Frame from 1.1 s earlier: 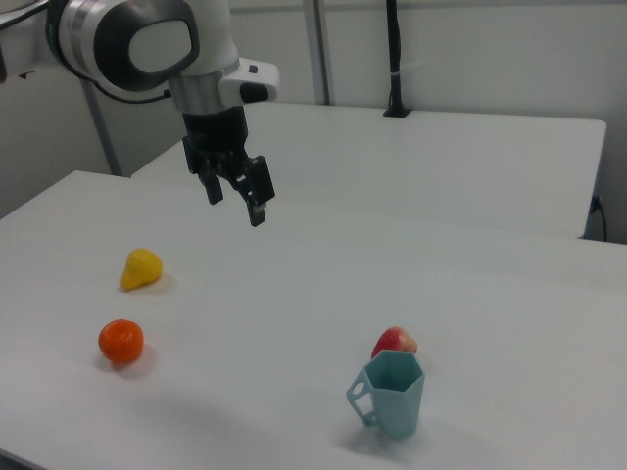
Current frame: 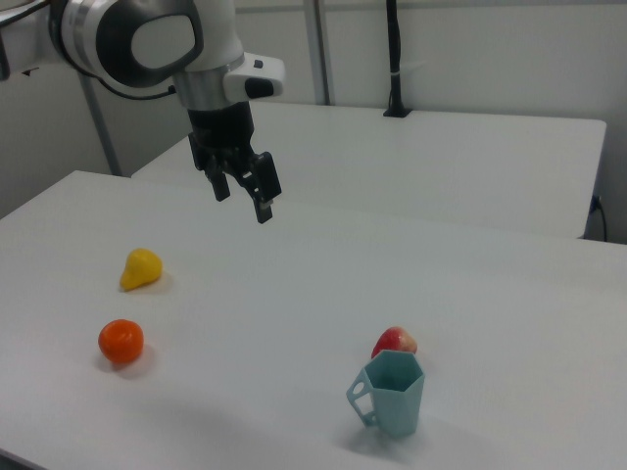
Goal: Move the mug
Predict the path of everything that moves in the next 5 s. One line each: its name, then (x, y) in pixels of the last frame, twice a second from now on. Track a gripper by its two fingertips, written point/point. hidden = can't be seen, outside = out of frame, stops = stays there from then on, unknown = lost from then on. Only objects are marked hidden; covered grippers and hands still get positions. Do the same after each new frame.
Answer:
teal hexagonal mug: (390, 394) (390, 394) (390, 394) (390, 394) (390, 394) (390, 394) (390, 394) (390, 394) (391, 392) (393, 387) (396, 382)
gripper: (267, 220)/(228, 201) (279, 217)/(241, 195) (294, 249)/(270, 217) (343, 329)/(325, 287) (352, 393)/(335, 348) (356, 414)/(339, 373) (363, 417)/(346, 380) (368, 419)/(352, 385) (366, 417)/(355, 394) (364, 413)/(357, 399) (366, 408)/(359, 396)

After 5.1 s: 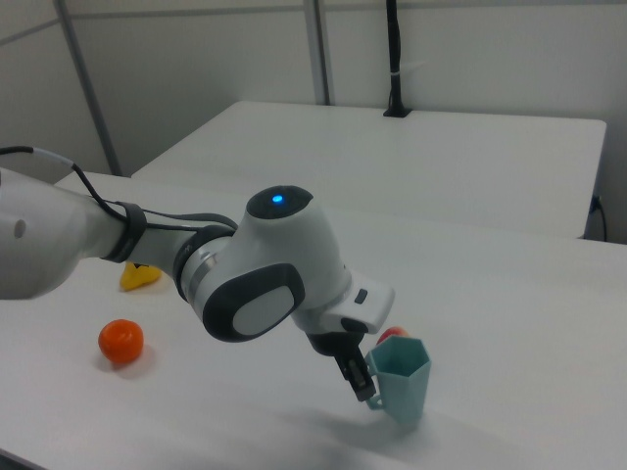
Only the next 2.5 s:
teal hexagonal mug: (397, 381) (343, 313) (291, 262) (249, 282) (240, 286) (242, 285)
gripper: (370, 400)/(363, 387) (339, 321)/(332, 312) (266, 277)/(257, 272) (223, 294)/(213, 290) (225, 305)/(215, 300) (231, 300)/(202, 287)

